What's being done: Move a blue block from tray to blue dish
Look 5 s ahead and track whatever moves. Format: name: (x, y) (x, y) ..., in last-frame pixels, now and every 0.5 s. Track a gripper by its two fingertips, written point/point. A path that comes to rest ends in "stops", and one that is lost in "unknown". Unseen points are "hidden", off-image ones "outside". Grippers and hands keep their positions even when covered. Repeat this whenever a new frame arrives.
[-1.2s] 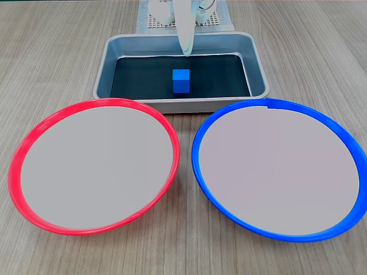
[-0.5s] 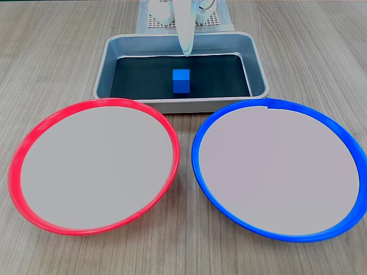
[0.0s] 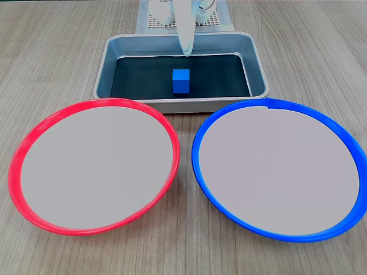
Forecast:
blue block: (181, 81) (181, 81) (181, 81) (181, 80) (180, 74) (218, 56) (277, 69) (286, 160) (283, 197) stops
white robot gripper: (187, 54)/(187, 56) outside outside (178, 85)/(177, 63) (179, 86)/(178, 69) (221, 70)/(216, 53) (285, 84)/(269, 62) (296, 98)/(275, 71) (272, 30)/(256, 7) (186, 37)/(186, 39) (183, 54)/(183, 56)

